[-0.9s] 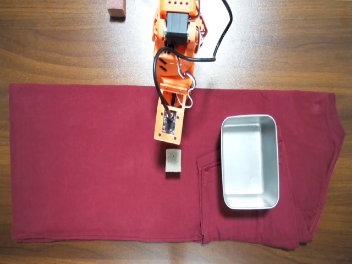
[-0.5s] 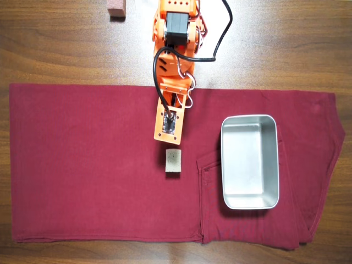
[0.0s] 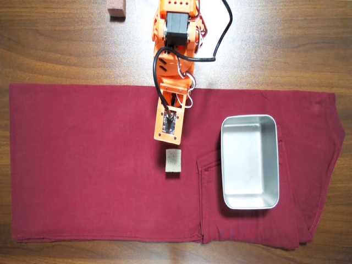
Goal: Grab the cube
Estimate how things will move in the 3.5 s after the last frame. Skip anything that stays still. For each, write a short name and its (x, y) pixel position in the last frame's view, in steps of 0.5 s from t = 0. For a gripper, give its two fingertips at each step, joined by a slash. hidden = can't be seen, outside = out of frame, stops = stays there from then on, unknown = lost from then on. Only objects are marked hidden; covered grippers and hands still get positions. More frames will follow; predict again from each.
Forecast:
gray cube: (173, 160) hidden hidden hidden hidden hidden hidden (235, 147)
orange gripper: (169, 133)/(173, 133) (164, 167)/(169, 168) (163, 164)/(183, 164) (165, 162)/(184, 163) (229, 160)/(244, 157) (242, 186)/(260, 182) (216, 175)/(230, 173) (184, 152)/(191, 152)

